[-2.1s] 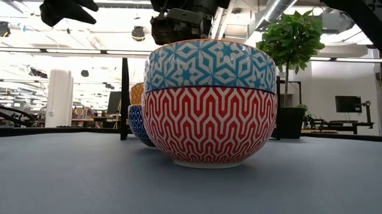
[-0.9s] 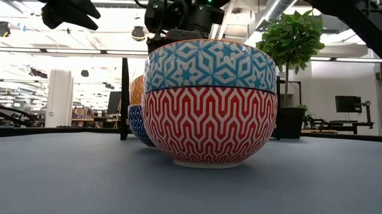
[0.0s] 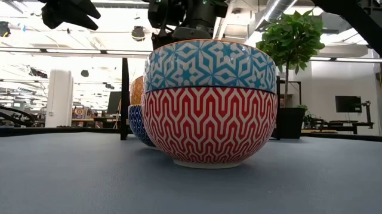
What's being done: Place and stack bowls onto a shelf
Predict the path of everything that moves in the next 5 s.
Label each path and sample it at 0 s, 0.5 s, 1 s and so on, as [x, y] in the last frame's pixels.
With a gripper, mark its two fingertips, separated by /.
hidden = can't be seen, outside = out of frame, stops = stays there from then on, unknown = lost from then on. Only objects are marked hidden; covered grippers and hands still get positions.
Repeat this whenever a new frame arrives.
orange patterned bowl: [163, 102] [163, 102] [163, 102] [163, 102] [163, 102] hidden hidden hidden [165, 75] [162, 92] [162, 103]
robot's right gripper: [185, 101]/[186, 104] [179, 100]/[181, 106] [173, 99]/[175, 105] [175, 108]/[177, 113] [175, 109]/[175, 109] [176, 89]/[176, 90] [173, 76]/[173, 76] [176, 81]/[177, 81] [170, 77]/[170, 77] [168, 93]/[168, 93] [172, 103]/[172, 103]

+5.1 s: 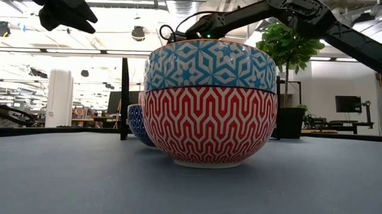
dark blue patterned bowl: [162, 125] [162, 125] [162, 125] [162, 125] [162, 125] [162, 124] [163, 125] hidden hidden [169, 64] hidden
robot's right gripper: [172, 107]/[172, 107] [172, 104]/[173, 104] [174, 94]/[179, 97] [186, 73]/[188, 78] [175, 93]/[177, 97] [177, 109]/[180, 112] [179, 127]/[182, 129] [189, 119]/[189, 120] [178, 66]/[179, 67] [173, 72]/[173, 73] [170, 77]/[171, 77]

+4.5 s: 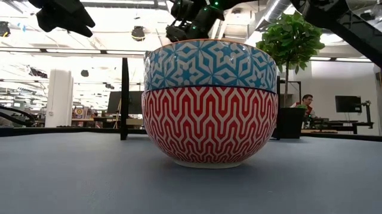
robot's right gripper: [173, 72]/[173, 73] [170, 77]/[171, 77] [174, 89]/[174, 90] [174, 89]/[175, 90] [175, 91]/[176, 91] [174, 100]/[175, 101] [174, 100]/[178, 103] [171, 77]/[175, 81] [146, 71]/[148, 74] [148, 73]/[150, 75] [145, 76]/[147, 79]

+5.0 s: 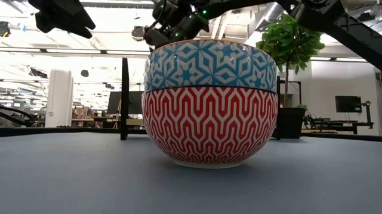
light blue star-patterned bowl: [210, 83] [210, 83] [210, 83] [210, 83] [211, 80] [208, 73] [209, 74] [224, 83] stops
red patterned bowl: [209, 126] [209, 126] [209, 126] [209, 126] [210, 126] [209, 122] [213, 121] [224, 127] stops
robot's left gripper: [92, 36]/[95, 28] [92, 36]/[94, 28] [93, 42]/[95, 36] [96, 44]/[98, 38] stops
robot's right gripper: [145, 76]/[147, 79] [152, 69]/[154, 72] [198, 79]/[198, 83] [182, 66]/[181, 77] [185, 74]/[182, 92] [186, 84]/[184, 98] [190, 99]/[190, 99] [194, 89]/[194, 89] [224, 66]/[225, 73] [231, 78]/[236, 84] [232, 82]/[237, 87]

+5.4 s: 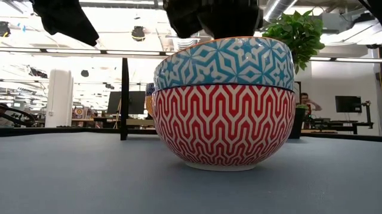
light blue star-patterned bowl: [224, 83] [224, 83] [208, 89] [205, 93] [193, 46] [187, 53] [182, 70] [175, 80] [173, 88] [173, 90] [173, 91]
red patterned bowl: [224, 127] [224, 127] [213, 111] [209, 106] [221, 123] [223, 126] stops
robot's left gripper: [96, 44]/[97, 39] [88, 65]/[90, 62] [93, 61]/[94, 57] [93, 60]/[95, 57] [93, 60]/[95, 56] [96, 62]/[98, 59] [99, 65]/[103, 63] stops
robot's right gripper: [233, 91]/[236, 97] [235, 105]/[237, 108] [219, 98]/[219, 98] [209, 98]/[210, 98] [199, 49]/[200, 50] [194, 59]/[194, 60] [187, 80]/[187, 80] [179, 80]/[180, 81] [178, 90]/[178, 90] [176, 82]/[180, 86] [156, 60]/[159, 64]

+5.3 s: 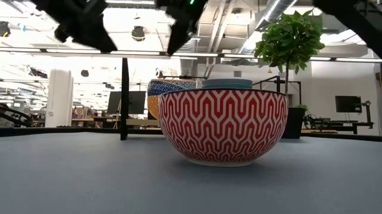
robot's left gripper: [112, 50]/[117, 49] [151, 34]/[151, 34] [161, 35]/[161, 35] [103, 56]/[103, 56] [116, 68]/[116, 68] [125, 75]/[125, 75] [128, 82]/[128, 82] [135, 86]/[135, 86] [142, 80]/[142, 80] [144, 75]/[144, 75] [144, 75]/[144, 75]
robot's right gripper: [169, 56]/[169, 56] [204, 10]/[205, 11] [216, 14]/[217, 14] [219, 16]/[219, 17] [217, 17]/[217, 17] [217, 19]/[217, 19] [216, 20]/[217, 20] [216, 19]/[216, 20] [199, 46]/[199, 46] [187, 64]/[187, 64] [181, 71]/[181, 71]

